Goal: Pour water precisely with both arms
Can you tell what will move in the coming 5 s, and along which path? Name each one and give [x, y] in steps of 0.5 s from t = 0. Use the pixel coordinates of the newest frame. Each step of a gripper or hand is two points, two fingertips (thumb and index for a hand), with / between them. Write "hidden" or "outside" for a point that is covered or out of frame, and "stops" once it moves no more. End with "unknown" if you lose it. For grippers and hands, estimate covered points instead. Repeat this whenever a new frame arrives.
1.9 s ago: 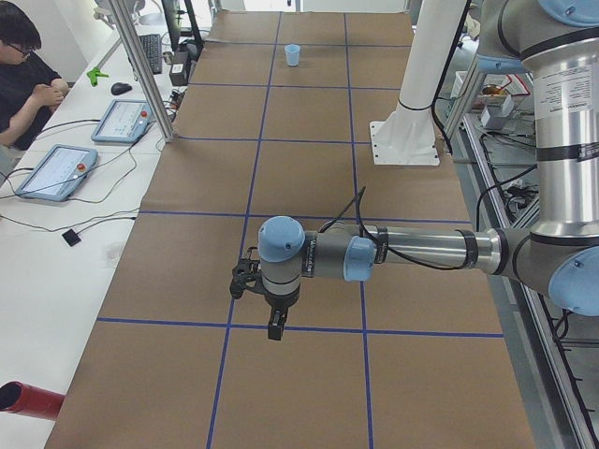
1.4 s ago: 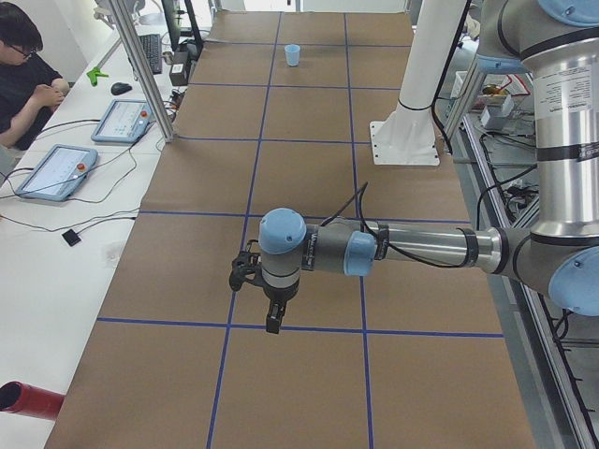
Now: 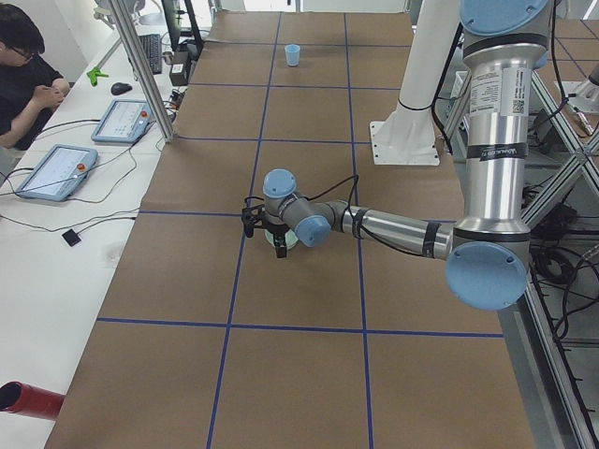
pale green bowl: [281, 238] [281, 238] [280, 232] [277, 213] [272, 186] [265, 154] [258, 122] [262, 126] [266, 132] [270, 137] [270, 137]
robot's left gripper: [280, 255]/[276, 231] [283, 257]/[281, 235] [286, 246]/[284, 233] [288, 228]/[288, 227] [272, 174]/[271, 173] [269, 131]/[268, 130] [271, 135]/[271, 135] [276, 140]/[276, 140] [278, 141]/[273, 135] [271, 131]/[261, 115] [269, 126]/[259, 110]

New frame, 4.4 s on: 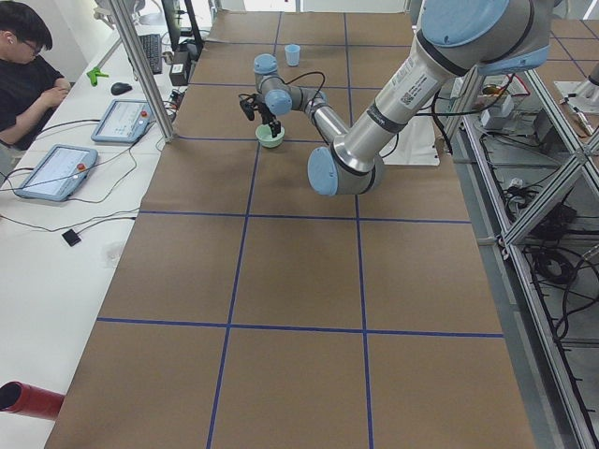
hand on the right: [66, 82]/[70, 90] [66, 82]/[70, 90] [66, 82]/[70, 90] [66, 82]/[70, 90] [66, 82]/[70, 90] [66, 82]/[70, 90] [66, 82]/[70, 90] [66, 82]/[71, 89] [66, 82]/[71, 89] [59, 84]/[65, 90] [46, 86]/[52, 92]
robot's left gripper: [273, 133]/[263, 118] [269, 126]/[259, 110] [272, 129]/[261, 114] [280, 151]/[272, 134] [282, 159]/[274, 143] [283, 162]/[275, 145] stops
robot's right gripper: [287, 1]/outside outside [302, 8]/outside [309, 16]/[313, 6] [312, 29]/[316, 20] [312, 39]/[316, 29] [311, 47]/[315, 36] [306, 53]/[311, 42] [303, 54]/[307, 44] [301, 58]/[305, 48] [300, 61]/[304, 50]

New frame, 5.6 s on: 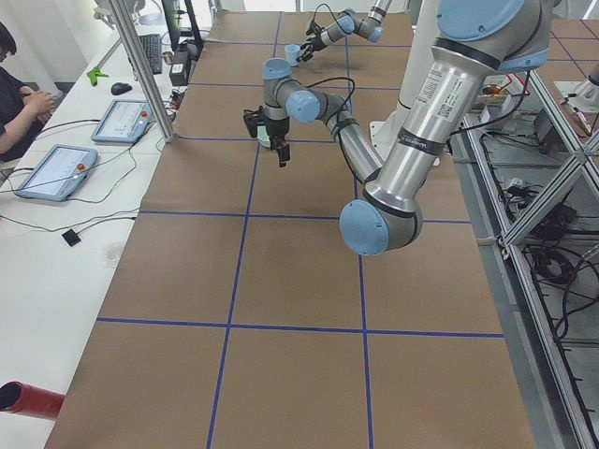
light blue cup: [292, 55] [291, 54] [290, 54] [289, 53] [279, 49] [266, 44] hidden hidden hidden hidden hidden
green-handled reacher tool: [109, 55] [109, 55] [109, 55] [109, 55] [109, 55] [109, 55] [109, 55] [109, 55] [107, 55] [104, 55] [98, 51]
hand on the left: [44, 92]/[54, 97] [43, 92]/[53, 98] [42, 92]/[52, 98] [42, 92]/[52, 98] [42, 92]/[52, 98] [42, 92]/[52, 98] [43, 97]/[51, 104] [45, 107]/[48, 115] [46, 111]/[46, 120] [45, 111]/[45, 120] [45, 105]/[44, 114]
hand on the right: [30, 90]/[36, 94] [29, 90]/[35, 94] [28, 90]/[35, 94] [28, 90]/[35, 94] [28, 90]/[35, 94] [28, 90]/[35, 94] [45, 86]/[51, 88] [77, 79]/[83, 76] [89, 76]/[94, 71] [87, 75]/[92, 70] [81, 70]/[86, 66]
robot's left gripper: [282, 166]/[275, 151] [283, 166]/[275, 151] [283, 167]/[275, 151] [283, 166]/[274, 150] [283, 164]/[274, 148] [283, 163]/[275, 147] [282, 163]/[275, 147] [276, 180]/[273, 163] [268, 201]/[268, 182] [266, 206]/[267, 187] [266, 207]/[267, 188]
robot's right gripper: [298, 60]/[301, 49] [293, 60]/[296, 48] [290, 60]/[293, 49] [288, 60]/[291, 49] [279, 54]/[282, 46] [267, 47]/[267, 39] [254, 55]/[251, 47] [267, 87]/[260, 80] [274, 107]/[265, 97] [282, 113]/[272, 103] [280, 120]/[270, 110]

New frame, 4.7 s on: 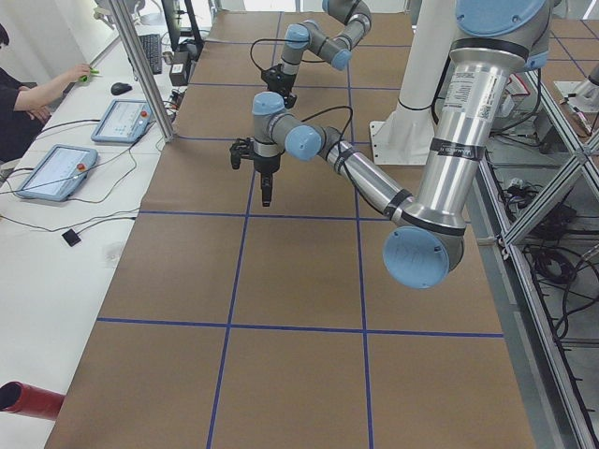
green-handled reacher tool: [103, 55] [96, 49] [88, 42] [51, 26] [16, 20] [26, 55] [25, 54] stops
hand on the left: [45, 110]/[45, 121] [44, 102]/[44, 111] [44, 93]/[43, 101] [29, 61]/[26, 64] [11, 30]/[7, 27] [5, 29]/[0, 25] [7, 32]/[1, 28] [9, 34]/[3, 29] [11, 34]/[4, 30] [13, 34]/[6, 30] [16, 35]/[8, 31]
hand on the right: [86, 75]/[92, 70] [78, 68]/[83, 64] [70, 61]/[75, 58] [58, 59]/[65, 59] [49, 64]/[57, 67] [50, 94]/[57, 98] [44, 118]/[50, 121] [40, 132]/[46, 135] outside outside outside
robot's right gripper: [283, 113]/[273, 103] [279, 123]/[269, 112] [280, 122]/[270, 112] [285, 119]/[274, 108] [286, 115]/[275, 104] [286, 117]/[275, 106] [283, 123]/[273, 112] [282, 102]/[273, 90] [277, 71]/[276, 60] [275, 50]/[281, 41] [286, 48]/[292, 40]

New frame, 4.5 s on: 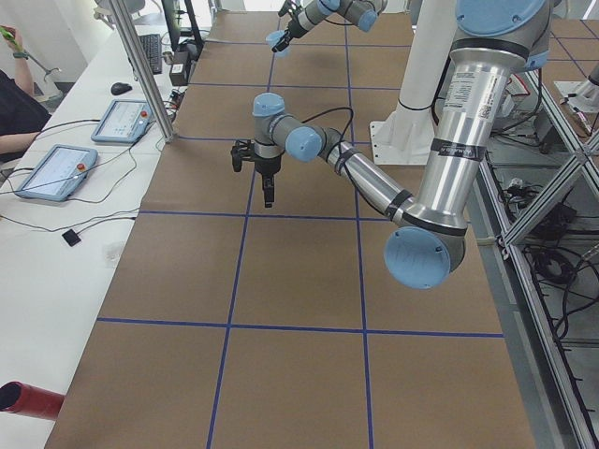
light blue cup: [278, 43] [288, 45] [295, 46] [297, 49] [299, 52] [301, 55] [303, 58] stops
hand on the left: [13, 34]/[6, 30] [17, 35]/[8, 31] [21, 36]/[13, 33] [26, 36]/[19, 34] [24, 35]/[17, 31] [22, 34]/[14, 28] [23, 34]/[14, 26] [24, 34]/[17, 27] [25, 34]/[17, 28] [23, 35]/[15, 31] [22, 36]/[14, 33]
robot's right gripper: [276, 50]/[281, 40] [286, 48]/[293, 40] [291, 51]/[296, 45] [293, 53]/[298, 46] [297, 58]/[301, 50] [298, 61]/[302, 53] [298, 61]/[302, 53] [299, 62]/[303, 52] [299, 62]/[304, 51] [299, 59]/[303, 48] [298, 52]/[302, 41]

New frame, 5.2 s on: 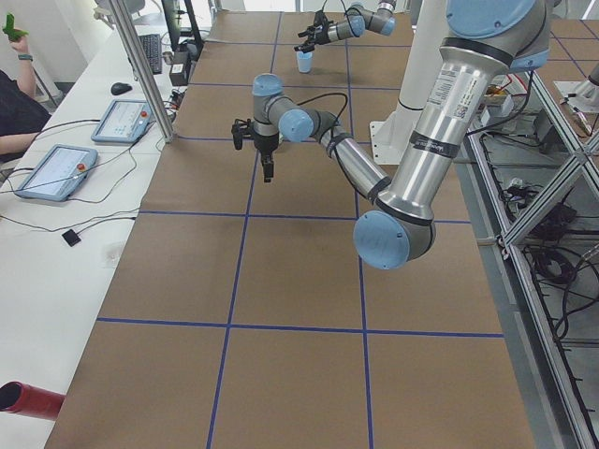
pale green bowl: hidden [270, 137] [270, 137] [270, 137] [269, 136] [269, 136] [267, 134] [273, 149] [282, 171] [291, 199] [299, 242]
green-handled reacher tool: [26, 52] [26, 52] [26, 52] [27, 53] [29, 54] [34, 54] [40, 45] [40, 41] [36, 40] [35, 41] [39, 47]
hand on the left: [22, 37]/[13, 34] [19, 37]/[11, 34] [20, 37]/[12, 34] [21, 37]/[14, 34] [25, 38]/[17, 35] [30, 40]/[22, 37] [29, 41]/[21, 37] [29, 41]/[21, 36] [31, 41]/[23, 36] [34, 41]/[26, 36] [39, 42]/[31, 40]
robot's left gripper: [267, 185]/[264, 167] [269, 159]/[265, 140] [274, 142]/[268, 124] [272, 140]/[267, 123] [276, 147]/[272, 130] [279, 149]/[276, 135] [274, 144]/[274, 143] [269, 135]/[269, 134] [280, 157]/[280, 157] [292, 206]/[292, 206] [303, 258]/[303, 258]
robot's right gripper: [296, 49]/[300, 37] [280, 40]/[283, 26] [259, 34]/[261, 20] [252, 32]/[252, 18] [255, 26]/[255, 14] [258, 25]/[257, 14] [260, 22]/[259, 12] [265, 22]/[264, 14] [276, 25]/[275, 18] [281, 25]/[281, 19] [281, 25]/[280, 18]

